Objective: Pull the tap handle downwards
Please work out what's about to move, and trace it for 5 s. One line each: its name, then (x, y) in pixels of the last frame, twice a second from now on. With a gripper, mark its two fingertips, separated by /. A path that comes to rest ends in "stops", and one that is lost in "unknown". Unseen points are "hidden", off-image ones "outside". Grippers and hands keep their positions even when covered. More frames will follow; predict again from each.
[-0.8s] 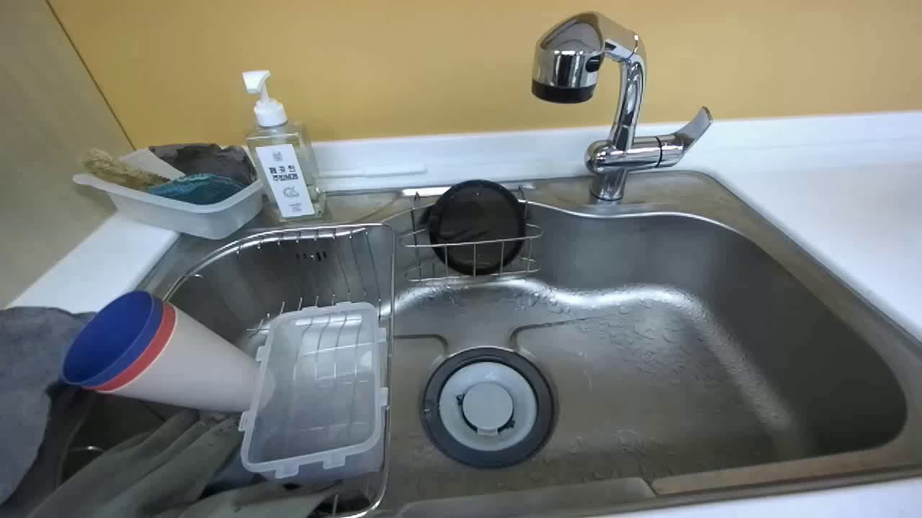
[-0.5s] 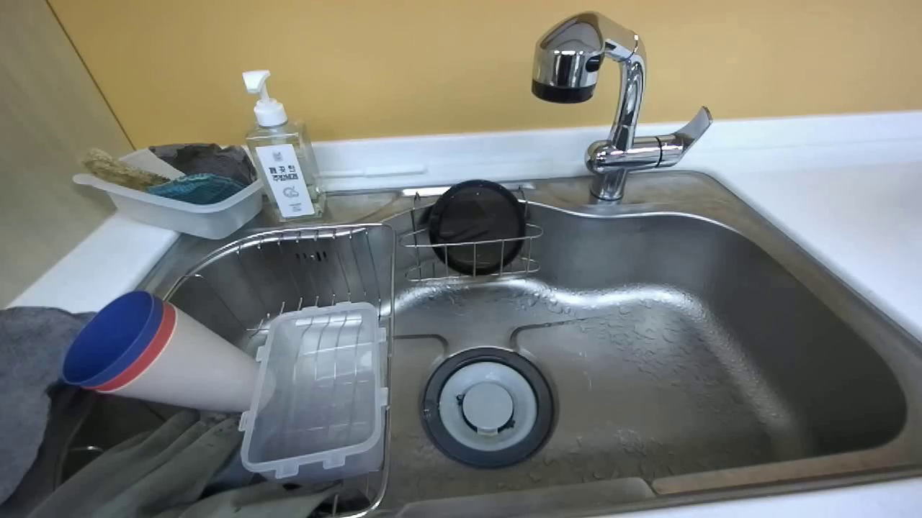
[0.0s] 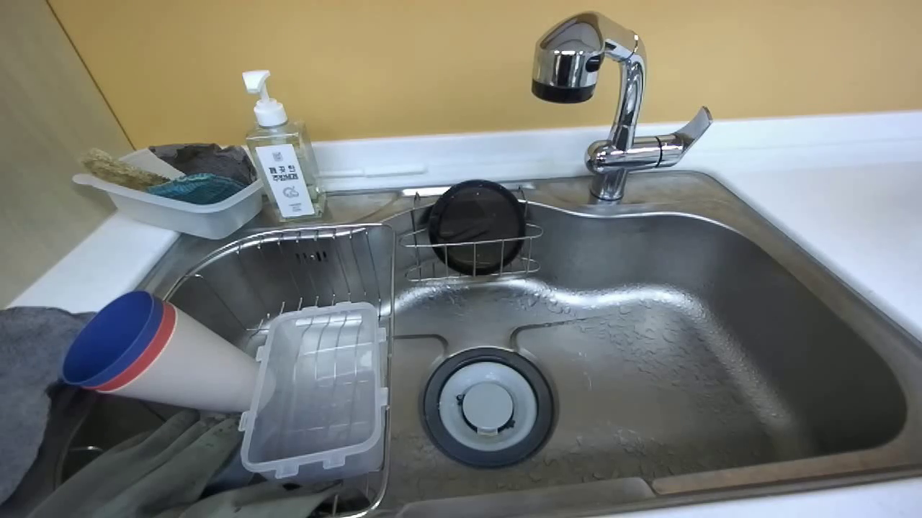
black robot gripper: outside outside (883, 70)/(921, 68) (823, 81)/(892, 77) (777, 84)/(861, 80) (737, 97)/(812, 96) (710, 108)/(781, 109) (695, 114)/(764, 117) (699, 120)/(767, 123) (716, 118)/(786, 120) (736, 111)/(808, 113)

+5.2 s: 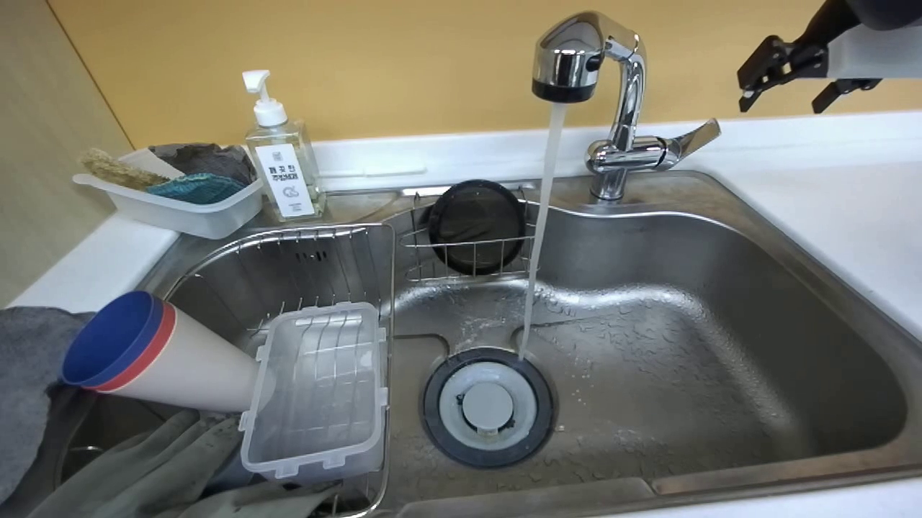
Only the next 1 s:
black robot gripper: (743, 108)/(817, 109) (774, 81)/(855, 81) (733, 94)/(807, 102)

